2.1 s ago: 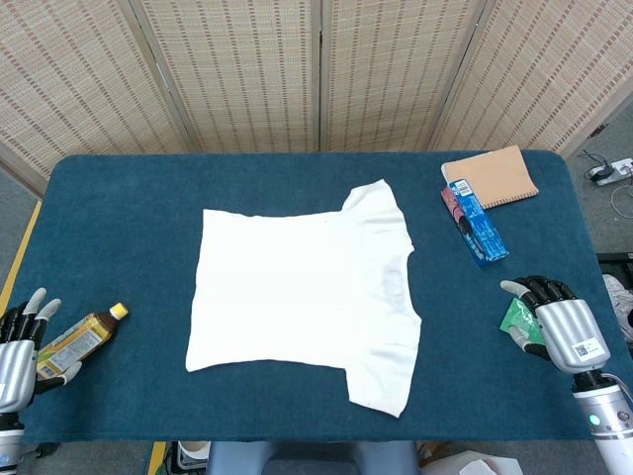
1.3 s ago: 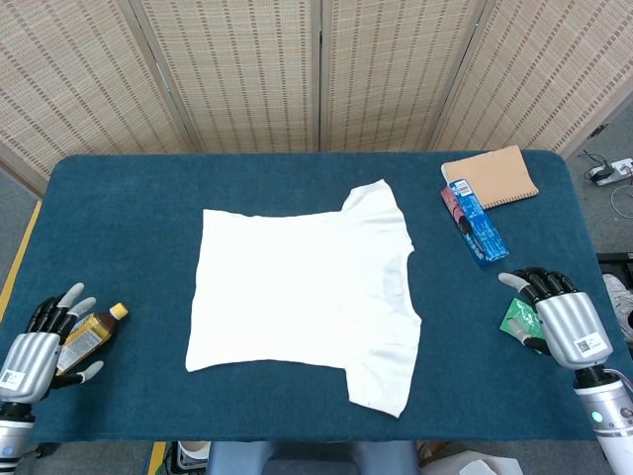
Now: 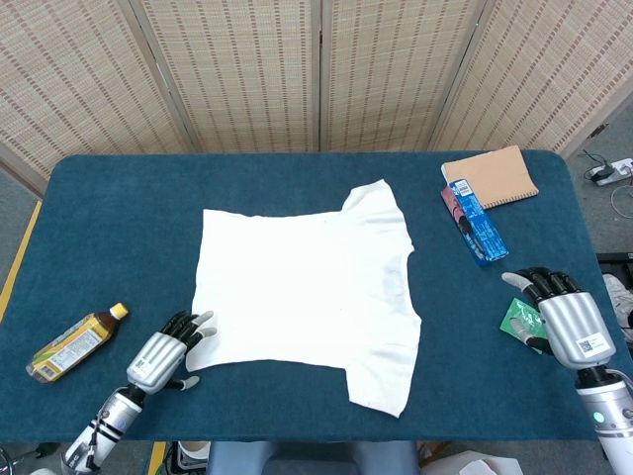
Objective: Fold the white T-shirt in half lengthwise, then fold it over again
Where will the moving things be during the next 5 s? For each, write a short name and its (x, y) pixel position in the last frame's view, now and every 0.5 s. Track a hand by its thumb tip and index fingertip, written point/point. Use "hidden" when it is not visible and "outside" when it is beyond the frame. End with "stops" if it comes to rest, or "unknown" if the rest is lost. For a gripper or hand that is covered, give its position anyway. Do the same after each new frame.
left robot hand: (198, 378)/(216, 331) (201, 371)/(217, 325) (197, 363)/(208, 330) (195, 357)/(202, 340) (196, 357)/(201, 347) (197, 358)/(201, 351) (197, 357)/(200, 352) (188, 351)/(191, 345) stops
right robot hand: (513, 321)/(502, 276) (516, 321)/(507, 276) (515, 320)/(506, 276) (515, 320)/(506, 275) (515, 320)/(506, 275) (514, 321)/(505, 276) (512, 320)/(501, 276) (478, 337)/(462, 303) (445, 352)/(428, 327) (423, 359)/(404, 336) (417, 362)/(399, 342)

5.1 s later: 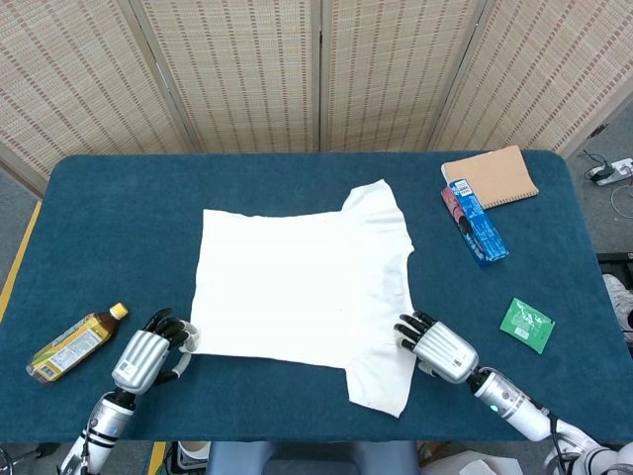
white T-shirt: (308, 293) (308, 293) (308, 293) (308, 293) (307, 293) (301, 292) (295, 306) (295, 329) (297, 350) (298, 361) (299, 355)
left robot hand: (189, 354)/(192, 348) (187, 354)/(190, 348) (187, 354)/(190, 348) (188, 353)/(190, 348) (184, 351)/(186, 345) (168, 350)/(170, 344) (156, 365)/(159, 359) (149, 389)/(152, 383) (139, 413)/(142, 406) (134, 422)/(138, 414) (144, 401)/(147, 394)
right robot hand: (416, 362)/(399, 343) (411, 361)/(394, 344) (408, 360)/(389, 342) (405, 361)/(390, 346) (407, 364)/(393, 352) (407, 372)/(392, 355) (404, 388)/(389, 367) (413, 412)/(397, 387) (427, 437)/(411, 409) (429, 449)/(414, 418) (424, 427)/(411, 398)

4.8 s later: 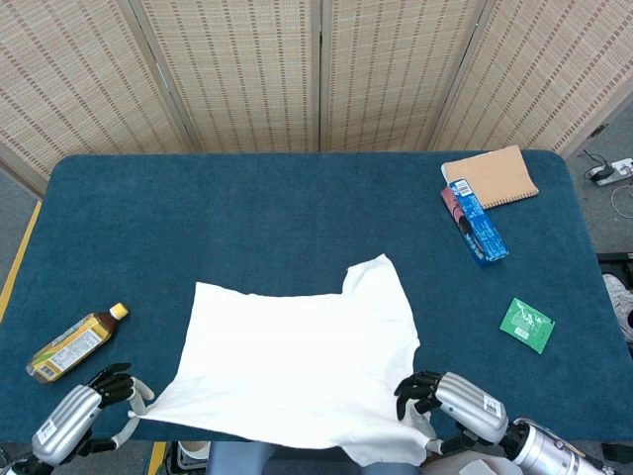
white T-shirt: (299, 364) (300, 342) (303, 336) (304, 333) (304, 329) stops
left robot hand: (136, 419)/(139, 411) (156, 374)/(159, 368) (175, 344)/(179, 337) (183, 320)/(187, 312) (184, 305)/(188, 297) (183, 294)/(186, 287) (183, 291)/(186, 284) (180, 297)/(187, 252) (158, 302)/(159, 251) (139, 323)/(139, 269) (133, 339)/(132, 285)
right robot hand: (428, 445)/(413, 415) (417, 400)/(408, 373) (410, 365)/(404, 341) (408, 346)/(404, 325) (409, 333)/(408, 312) (408, 326)/(406, 305) (407, 322)/(405, 301) (408, 322)/(408, 301) (410, 315)/(409, 293) (397, 323)/(382, 281) (400, 339)/(391, 314)

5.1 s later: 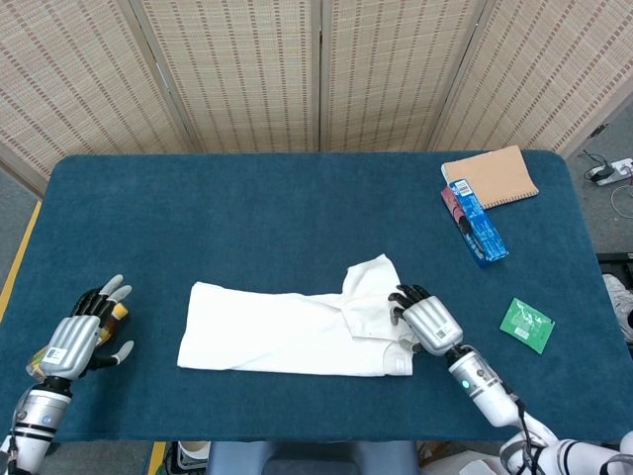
left robot hand: (132, 342)/(131, 288) (128, 342)/(126, 287) (125, 341)/(121, 285) (120, 342)/(115, 287) (119, 342)/(114, 286) (121, 343)/(116, 286) (123, 343)/(122, 292) (137, 338)/(145, 299) (168, 329)/(186, 299) (185, 328)/(208, 300) (190, 326)/(213, 302)
right robot hand: (401, 342)/(393, 321) (396, 337)/(390, 321) (396, 322)/(391, 307) (396, 288)/(388, 262) (388, 271)/(378, 230) (406, 308)/(392, 273) (424, 335)/(409, 303) (434, 328)/(419, 295) (445, 327)/(433, 293) (450, 328)/(440, 293) (453, 327)/(443, 293)

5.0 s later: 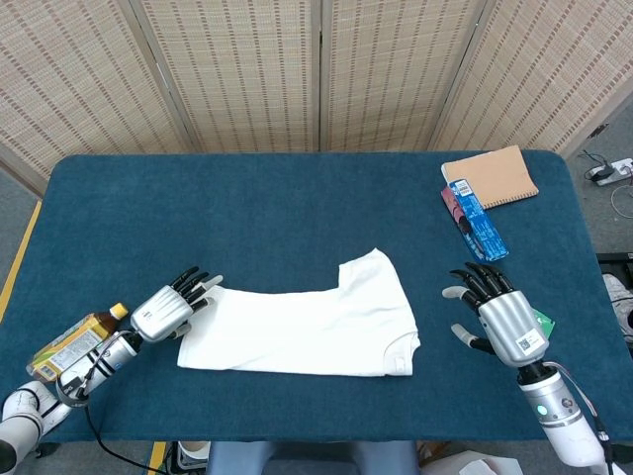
white T-shirt: (304, 323) (304, 323) (304, 323) (304, 323) (304, 323) (303, 322) (299, 321) (298, 322) (318, 321) (334, 320) (339, 320)
left robot hand: (190, 326)/(213, 302) (183, 327)/(207, 299) (190, 328)/(214, 301) (189, 330)/(213, 304) (191, 330)/(207, 314) (187, 325)/(201, 315) (178, 320)/(191, 309) (189, 324)/(202, 310) (243, 317)/(254, 302) (291, 319)/(303, 303) (326, 324)/(338, 310)
right robot hand: (453, 327)/(443, 293) (454, 325)/(444, 292) (455, 327)/(446, 295) (457, 325)/(450, 295) (457, 325)/(452, 297) (456, 324)/(451, 297) (455, 322)/(450, 296) (460, 322)/(456, 296) (477, 319)/(476, 293) (487, 317)/(487, 291) (493, 316)/(493, 290)

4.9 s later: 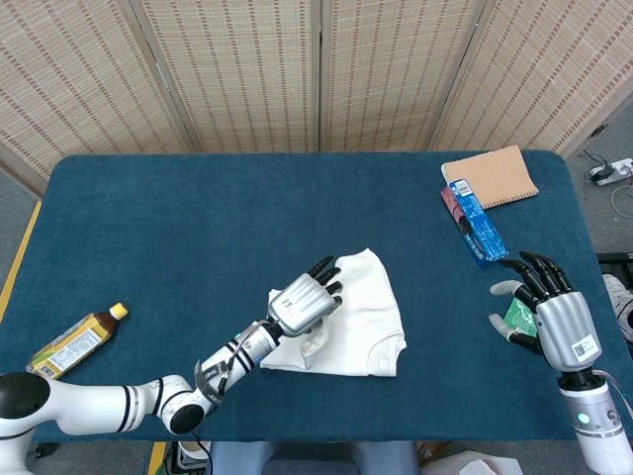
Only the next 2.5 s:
left robot hand: (321, 324)/(333, 310) (343, 326)/(356, 312) (373, 328)/(386, 313) (380, 330)/(393, 315) (348, 317)/(377, 270) (251, 291)/(264, 232)
right robot hand: (492, 317)/(492, 290) (497, 314)/(498, 288) (507, 315)/(509, 289) (511, 315)/(513, 289) (505, 316)/(506, 289) (494, 321)/(491, 298)

